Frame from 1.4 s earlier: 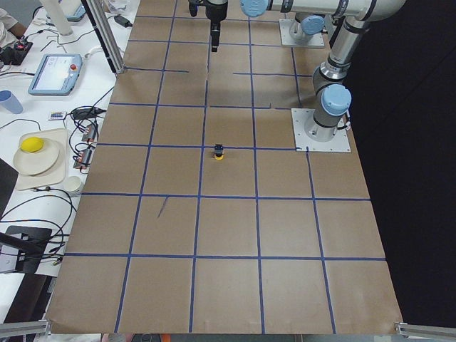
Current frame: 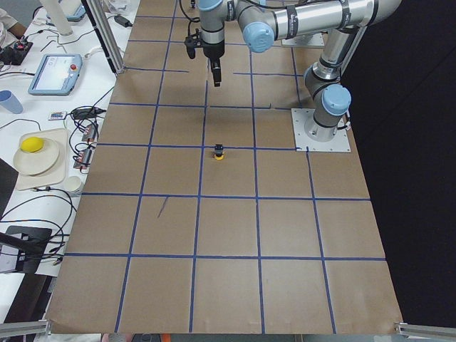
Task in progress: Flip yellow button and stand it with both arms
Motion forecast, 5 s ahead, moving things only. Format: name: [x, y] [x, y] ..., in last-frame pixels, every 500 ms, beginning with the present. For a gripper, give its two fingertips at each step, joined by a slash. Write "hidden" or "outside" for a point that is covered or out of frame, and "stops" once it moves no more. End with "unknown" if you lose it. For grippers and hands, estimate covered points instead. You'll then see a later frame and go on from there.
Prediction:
yellow push button with black body: [219, 152] [219, 152] [219, 152] [219, 152] [219, 151] [219, 147] [218, 130] [217, 96] [215, 50] [218, 25] [221, 8]
robot's left gripper: [218, 91]/[214, 76] [217, 127]/[216, 111] [216, 151]/[216, 134] [218, 156]/[218, 140] [218, 156]/[219, 141] [218, 152]/[218, 145] [217, 144]/[217, 138] [215, 101]/[216, 94] [212, 65]/[213, 58] [214, 32]/[216, 25] [217, 16]/[219, 9]

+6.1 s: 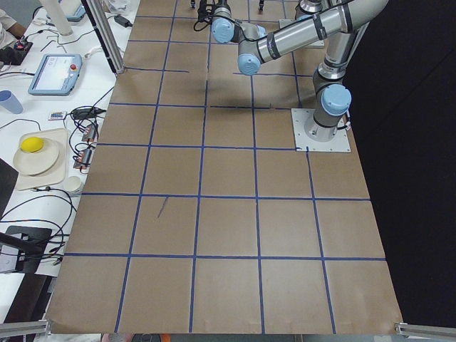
robot's left gripper: [220, 7]/outside [220, 7]/outside [220, 6]/outside [220, 6]/outside [220, 6]/outside [220, 6]/outside [220, 6]/outside [218, 11]/outside [202, 18]/outside [201, 40]/[202, 21] [206, 57]/[206, 42]
robot's right gripper: outside outside outside/[223, 0] outside outside/[228, 2] [213, 1]/[226, 3] [215, 2]/[223, 3] [214, 1]/[222, 2] [215, 2]/[222, 3] stops

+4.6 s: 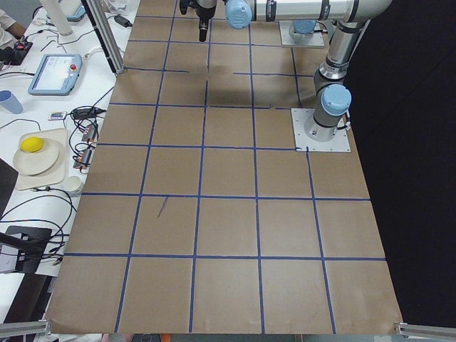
robot's left gripper: [203, 45]/[204, 28] [206, 57]/[206, 43] [208, 58]/[208, 44] [212, 57]/[212, 44] [214, 61]/[214, 47] [215, 62]/[216, 48] [214, 59]/[216, 45] [223, 58]/[225, 45] stops
robot's right gripper: [219, 3]/[223, 2] [216, 4]/[218, 1] outside outside outside [214, 0]/outside [215, 1]/outside [217, 1]/outside stops

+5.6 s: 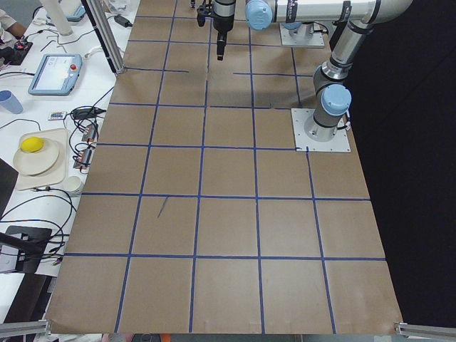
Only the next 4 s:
robot's right gripper: [217, 3]/outside [218, 1]/outside outside outside outside outside outside stops

